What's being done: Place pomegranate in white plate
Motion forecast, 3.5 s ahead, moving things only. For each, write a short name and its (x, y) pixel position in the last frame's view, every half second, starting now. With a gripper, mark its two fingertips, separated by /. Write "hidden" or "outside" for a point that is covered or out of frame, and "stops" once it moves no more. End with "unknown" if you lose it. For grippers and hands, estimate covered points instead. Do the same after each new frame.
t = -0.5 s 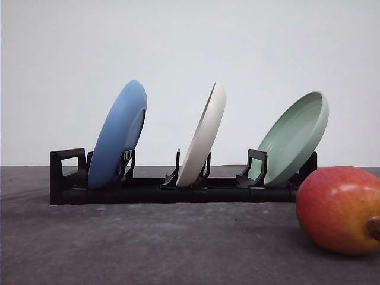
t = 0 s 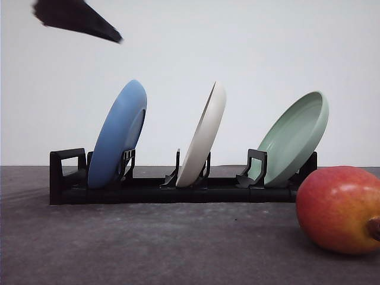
white plate: (202, 135) (202, 135) (202, 135) (202, 134) (203, 120) (198, 59) (155, 22) (108, 88)
robot's left gripper: (134, 38)/outside (201, 81)/(236, 60) (223, 109)/(245, 100) (231, 112)/(232, 112) (230, 106)/(230, 106) (234, 7)/(234, 7) outside (130, 143)/(130, 143)

